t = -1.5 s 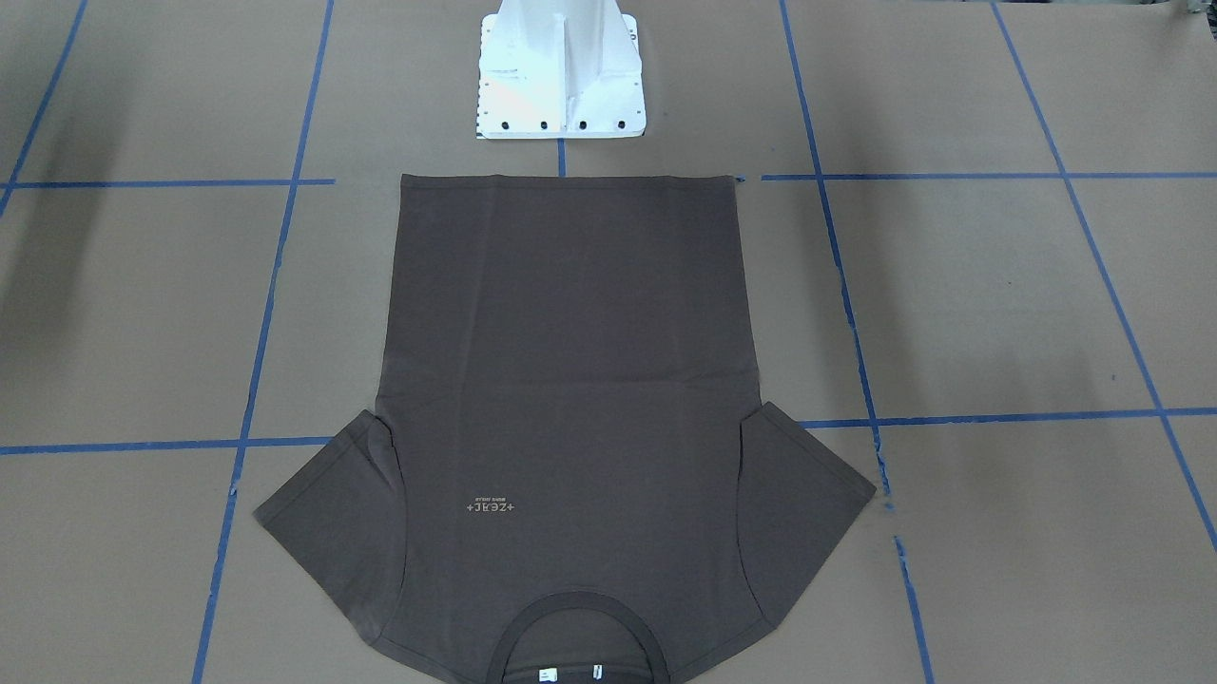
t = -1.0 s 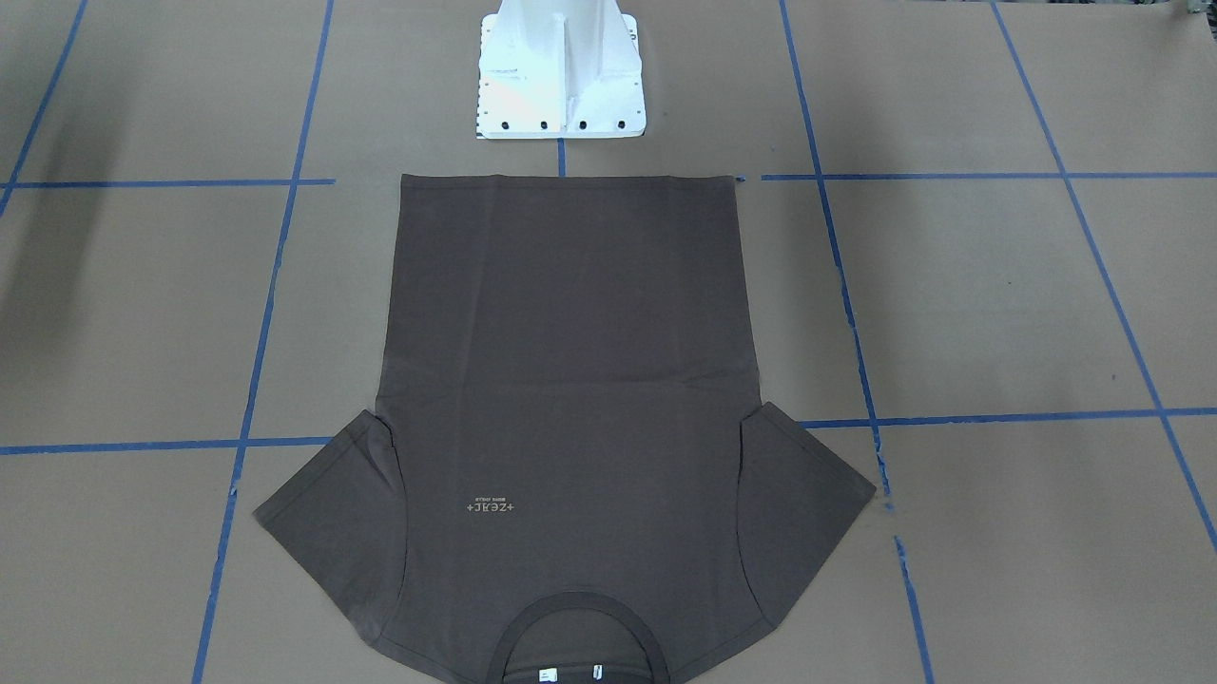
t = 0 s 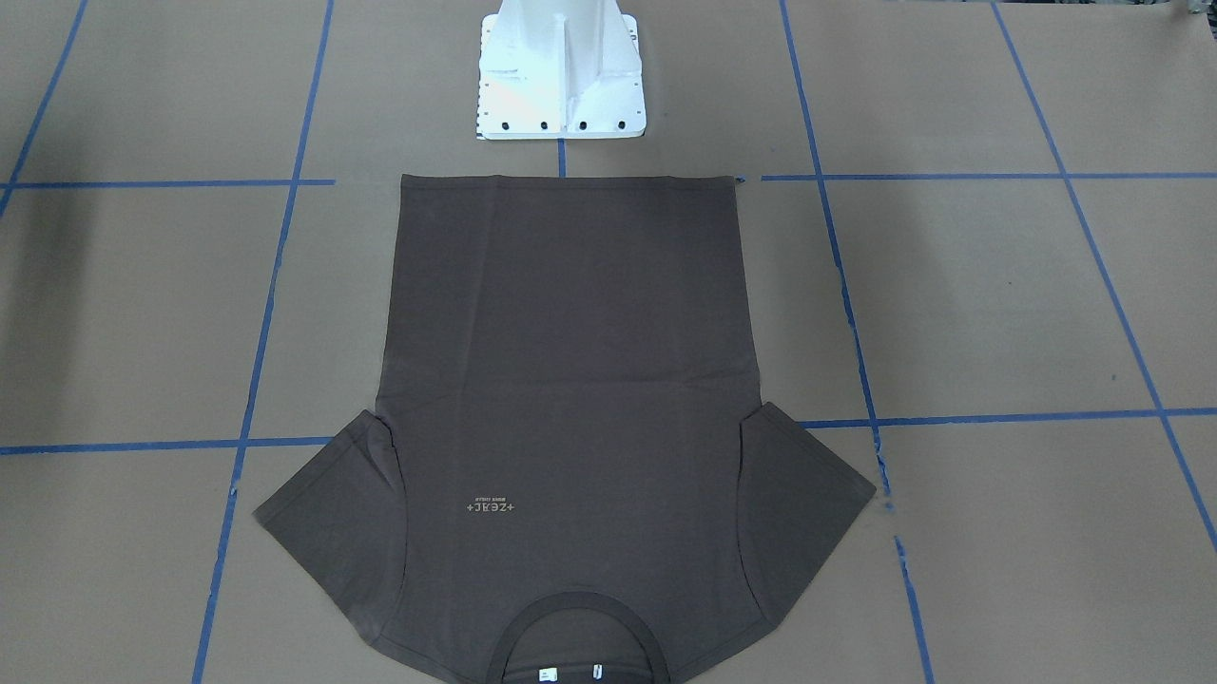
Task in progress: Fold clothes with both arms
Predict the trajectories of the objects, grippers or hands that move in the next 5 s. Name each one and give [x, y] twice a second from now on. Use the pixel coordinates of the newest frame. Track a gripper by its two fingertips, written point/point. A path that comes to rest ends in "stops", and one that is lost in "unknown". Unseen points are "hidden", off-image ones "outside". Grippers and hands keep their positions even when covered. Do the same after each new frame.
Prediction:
robot's left gripper: outside outside/[1179, 330] outside/[1145, 333] outside/[1137, 332] stops
robot's right gripper: outside outside [153, 519]/[77, 519] [279, 526]/[229, 523] [288, 525]/[247, 522] [285, 522]/[246, 519] [283, 524]/[244, 520] [278, 524]/[253, 522] [273, 526]/[273, 526] [277, 531]/[277, 531] [279, 534]/[238, 533]

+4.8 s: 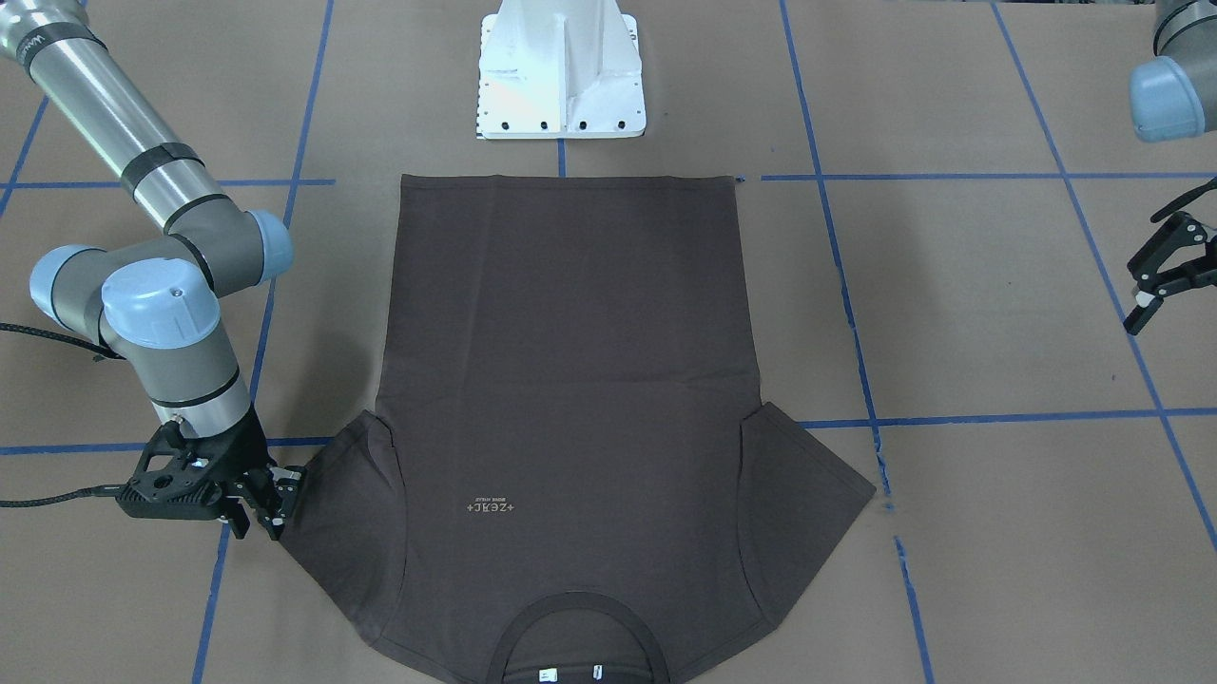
robot's left gripper: outside/[1133, 334] outside/[1130, 336] outside/[1130, 336] outside/[1130, 337] outside/[1129, 337] outside/[1126, 338] outside/[1123, 338] outside/[1123, 337] outside/[1122, 339] [1115, 416]/[1019, 376] [970, 463]/[890, 440]
robot's right gripper: [275, 534]/[253, 534] [282, 531]/[229, 530] [290, 525]/[242, 523] [291, 521]/[248, 520] [274, 522]/[270, 522] [301, 528]/[299, 528] [365, 533]/[363, 533] [412, 530]/[411, 529] [454, 524]/[421, 519] [439, 522]/[357, 515] [286, 500]/[194, 505]

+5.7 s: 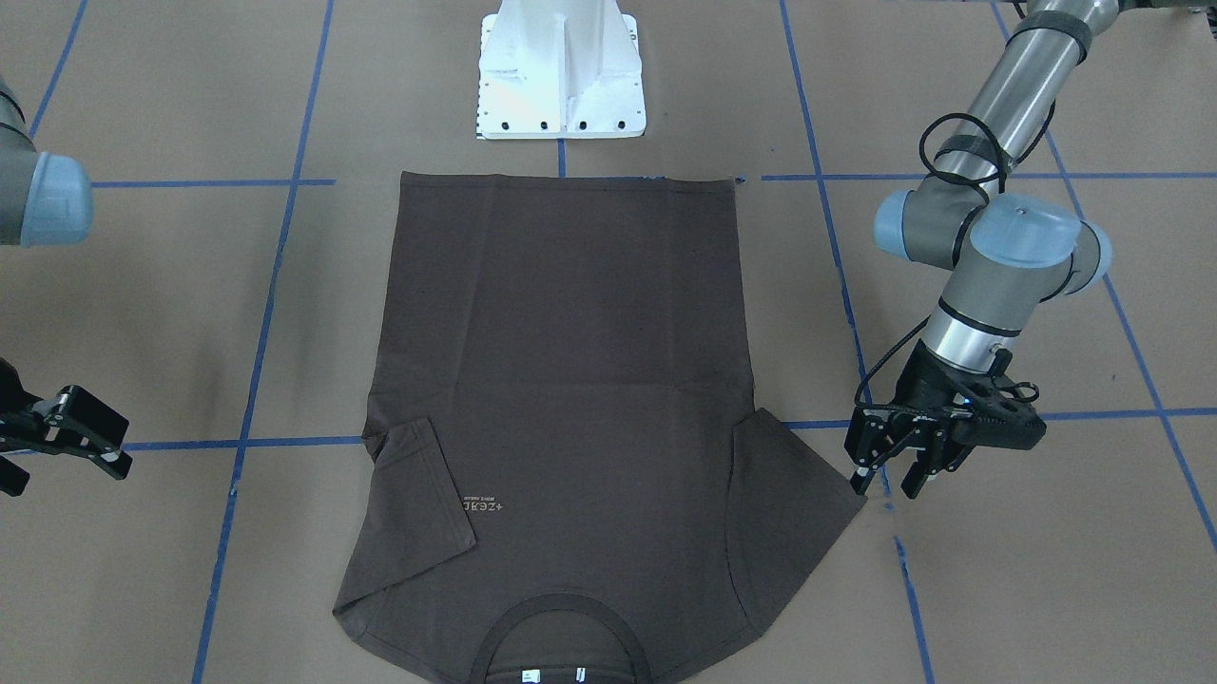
robot's left gripper: [911, 493]/[853, 487] [895, 513]/[848, 511] [882, 516]/[838, 515] [875, 511]/[832, 510] [876, 510]/[834, 509] [875, 509]/[834, 508] [852, 511]/[849, 511] [859, 511]/[843, 510] [865, 511]/[840, 510] stops
robot's right gripper: [129, 473]/[34, 489] [104, 462]/[9, 478] stops

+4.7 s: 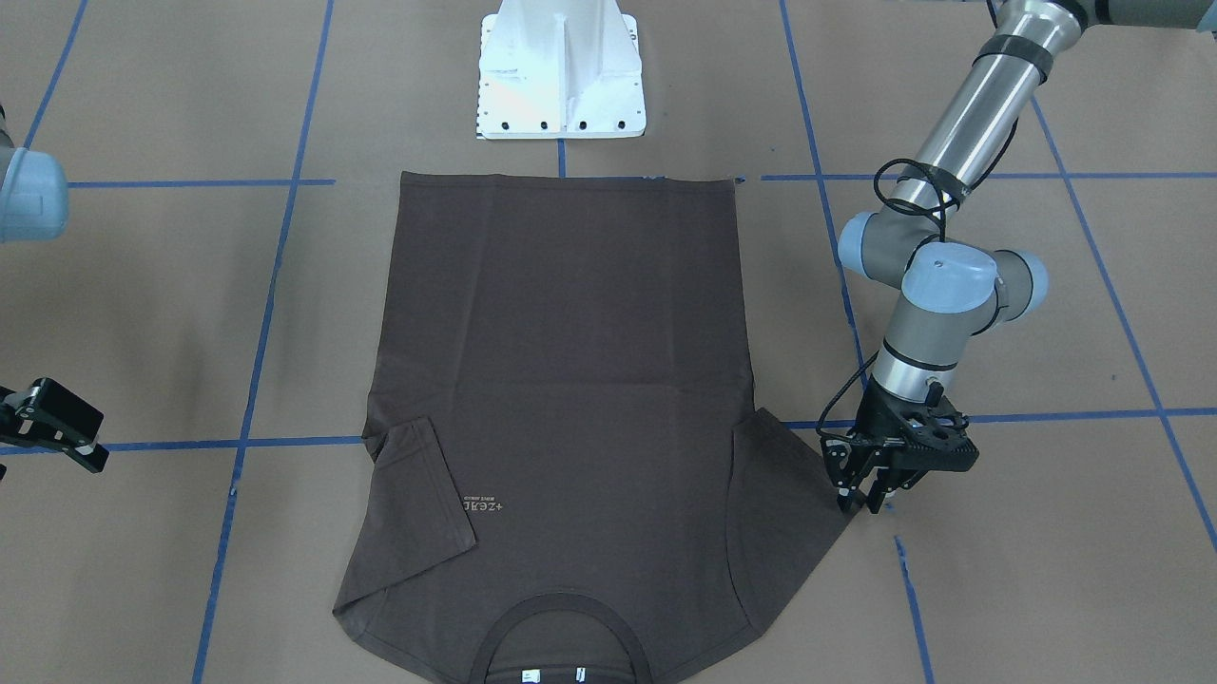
robot's left gripper: [869, 510]/[842, 509] [871, 510]/[843, 509] [871, 509]/[843, 508] [867, 509]/[847, 508] [843, 507]/[842, 507] [783, 496]/[781, 496] [707, 482]/[705, 482] [708, 483]/[676, 483] [736, 415]/[663, 402] [719, 310]/[654, 292] [722, 228]/[671, 217]
robot's right gripper: [100, 465]/[5, 480] [99, 465]/[5, 480] [99, 465]/[4, 480] [99, 464]/[4, 479] [98, 465]/[4, 479] [99, 465]/[5, 479] [101, 465]/[7, 480] [119, 462]/[27, 474] [236, 375]/[155, 383] [343, 227]/[277, 228] [394, 157]/[339, 157]

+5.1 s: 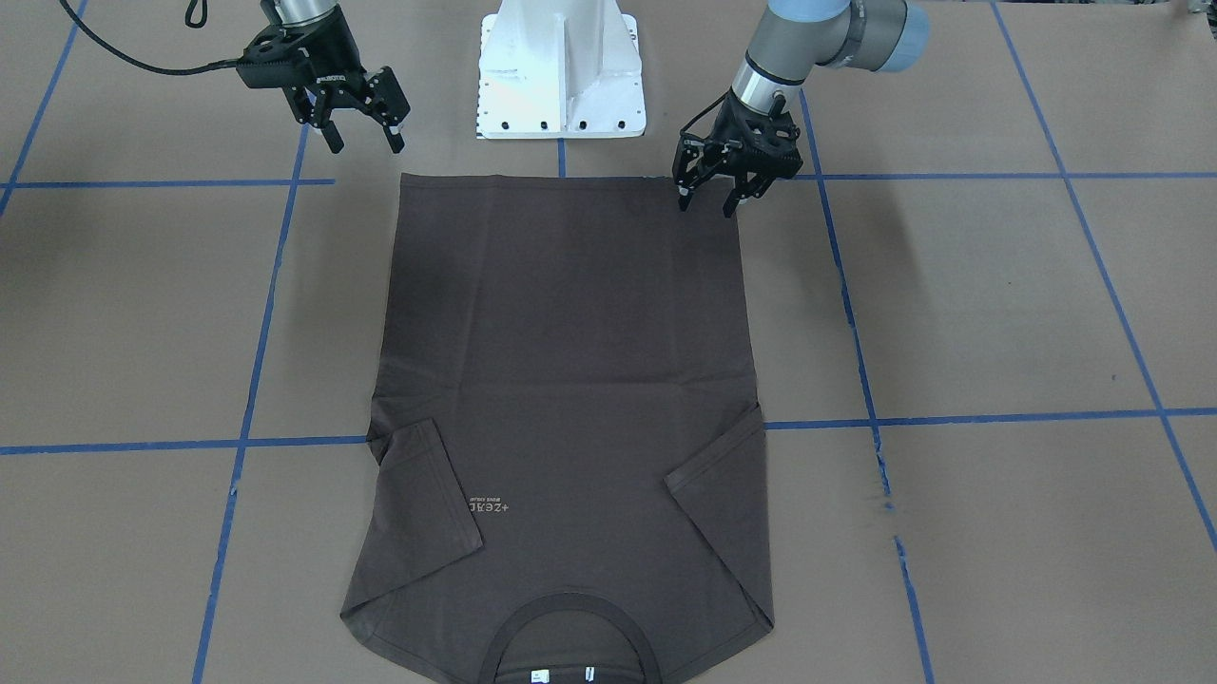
robot's left gripper: [724, 218]/[681, 210] [727, 203]/[704, 200] [734, 197]/[710, 195] [738, 196]/[714, 194] [736, 195]/[714, 193] [723, 190]/[722, 190] [721, 183]/[720, 183] [711, 182]/[710, 182] stops
robot's right gripper: [398, 152]/[342, 153] [400, 149]/[344, 150] [400, 149]/[344, 150] [399, 150]/[343, 150] [400, 149]/[343, 150] [400, 149]/[343, 150] [403, 149]/[348, 150] [418, 172]/[376, 168] [428, 189]/[388, 183] stops

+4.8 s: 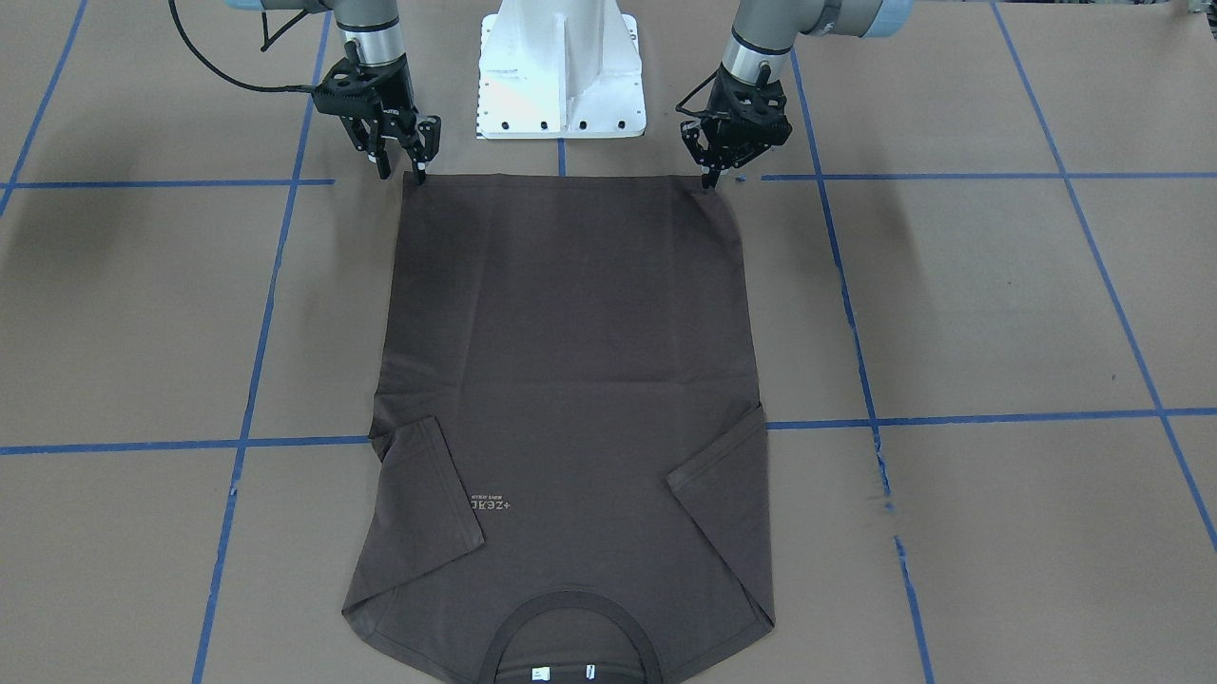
dark brown T-shirt: [565, 437] [565, 437] [565, 437] [566, 419] [569, 352] [572, 286] [574, 319] [576, 353] [578, 387] stops
robot's left gripper: [707, 188]/[706, 188] [707, 188]/[706, 188] [707, 189]/[706, 188] [710, 159]/[708, 158] [733, 31]/[731, 31] [734, 92]/[733, 92] [766, 252]/[765, 252] [779, 355]/[777, 355] [768, 421]/[767, 421] [771, 433]/[769, 433] [780, 435]/[757, 432]
robot's right gripper: [421, 183]/[388, 178] [419, 181]/[399, 178] [411, 179]/[410, 179] [408, 147]/[407, 147] [372, 48]/[371, 48] [366, 72]/[364, 72] [357, 197]/[356, 197] [365, 324]/[364, 324] [371, 409]/[370, 408] [370, 430]/[369, 429] [379, 432]/[364, 426]

